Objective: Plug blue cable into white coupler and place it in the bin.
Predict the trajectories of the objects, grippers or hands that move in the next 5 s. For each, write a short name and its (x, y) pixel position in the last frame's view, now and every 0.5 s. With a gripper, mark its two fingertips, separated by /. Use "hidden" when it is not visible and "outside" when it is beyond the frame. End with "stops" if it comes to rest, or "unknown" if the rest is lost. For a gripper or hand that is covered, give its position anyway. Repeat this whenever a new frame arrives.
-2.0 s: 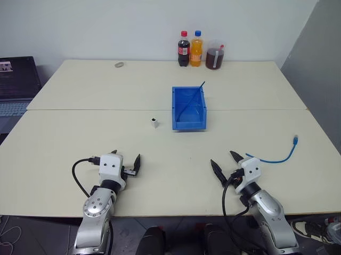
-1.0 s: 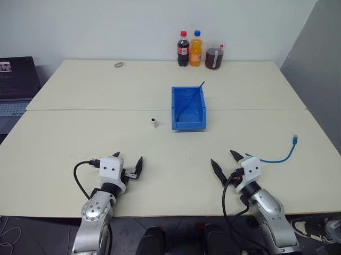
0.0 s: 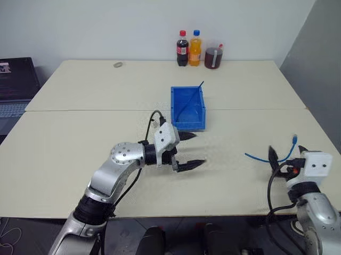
blue ethernet cable: (281, 159) (281, 159) (283, 160) (265, 166) (218, 172) (209, 169) (209, 168) (209, 168) (213, 155) (221, 132) (226, 129)
left gripper: (197, 135)/(206, 160) (205, 149)/(208, 176) (206, 152)/(208, 180) (186, 156)/(189, 182) (141, 166)/(148, 189) (140, 166)/(148, 188) (161, 157)/(167, 178) (168, 160)/(172, 176) (175, 156)/(177, 165) (180, 145)/(182, 148) (182, 144)/(185, 147)
right gripper: (270, 146)/(298, 146) (280, 143)/(301, 146) (289, 144)/(302, 144) (260, 151)/(265, 149) (180, 163)/(181, 160) (174, 170)/(172, 157) (196, 186)/(196, 163) (201, 178)/(206, 156) (200, 176)/(206, 155) (195, 175)/(203, 156) (190, 161)/(195, 148)

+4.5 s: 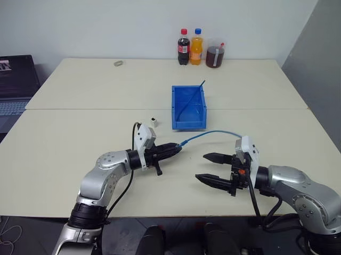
blue ethernet cable: (221, 132) (226, 129) (231, 125) (232, 125) (229, 127) (231, 128) (232, 128) (234, 127) (235, 127) (235, 128) (236, 133)
white coupler: (154, 123) (154, 123) (154, 123) (154, 123) (154, 123) (154, 123) (154, 123) (154, 123) (154, 123) (153, 126) (155, 140)
left gripper: (180, 145)/(182, 148) (182, 144)/(185, 147) (185, 143)/(187, 146) (182, 146)/(185, 153) (171, 155)/(179, 169) (153, 150)/(166, 167) (145, 132)/(159, 145) (143, 118)/(157, 128) (148, 118)/(160, 128) (154, 123)/(162, 130) (158, 139)/(163, 146)
right gripper: (195, 175)/(203, 156) (190, 161)/(195, 148) (185, 146)/(188, 141) (183, 141)/(185, 139) (181, 147)/(183, 144) (183, 149)/(185, 146) (185, 148)/(187, 145) (186, 147)/(188, 143) (187, 147)/(188, 143) (187, 148)/(189, 145) (188, 155)/(190, 151)

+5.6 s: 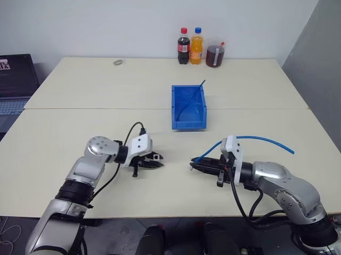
blue ethernet cable: (238, 139) (220, 133) (196, 134) (192, 135) (190, 136) (188, 136) (185, 134) (180, 134) (179, 136) (183, 139) (195, 129)
white coupler: (157, 157) (162, 161) (163, 162) (162, 162) (162, 162) (161, 163) (161, 164) (158, 166) (158, 168) (160, 171) (163, 160)
left gripper: (164, 158)/(164, 165) (169, 162)/(169, 169) (169, 163)/(169, 170) (169, 163)/(169, 170) (169, 163)/(169, 170) (168, 163)/(168, 170) (168, 164)/(168, 171) (166, 166)/(166, 173) (165, 168)/(166, 175) (165, 167)/(167, 177) (163, 155)/(166, 170)
right gripper: (190, 164)/(191, 159) (175, 156)/(177, 151) (162, 158)/(163, 152) (160, 159)/(161, 154) (158, 159)/(159, 154) (158, 160)/(159, 155) (157, 162)/(158, 157) (154, 163)/(155, 159) (154, 166)/(155, 161) (157, 168)/(158, 164) (162, 157)/(163, 152)

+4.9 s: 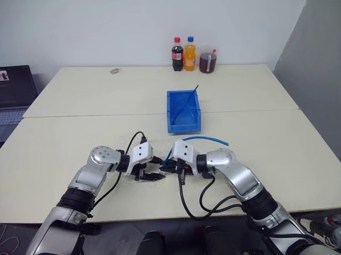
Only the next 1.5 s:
blue ethernet cable: (187, 140) (225, 84) (209, 92) (207, 94)
white coupler: (161, 172) (170, 114) (180, 110) (177, 112)
left gripper: (165, 162)/(166, 177) (155, 125)/(165, 144) (159, 109)/(170, 127) (147, 107)/(161, 123)
right gripper: (159, 169)/(161, 165) (172, 108)/(174, 103) (185, 97)/(185, 93) (212, 121)/(217, 103)

